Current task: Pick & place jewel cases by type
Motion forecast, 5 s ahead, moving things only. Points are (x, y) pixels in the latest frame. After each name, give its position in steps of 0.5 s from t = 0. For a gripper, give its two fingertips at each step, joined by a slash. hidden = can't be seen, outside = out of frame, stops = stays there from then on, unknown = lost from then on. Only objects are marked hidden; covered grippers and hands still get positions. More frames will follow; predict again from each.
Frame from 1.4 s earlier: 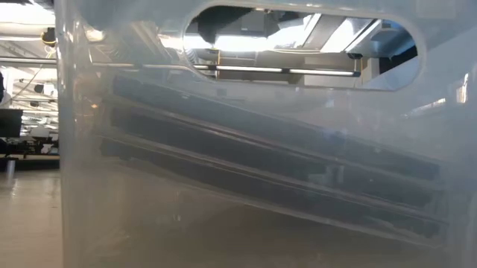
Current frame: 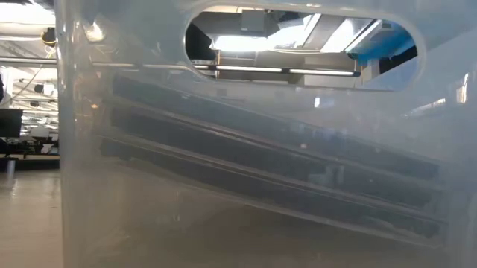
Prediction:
left gripper: (216, 58)/(201, 65) (214, 53)/(199, 63) (212, 49)/(197, 61) (194, 50)/(178, 60) (156, 59)/(139, 62) (113, 70)/(96, 70) (105, 76)/(89, 79) (113, 77)/(97, 82) stops

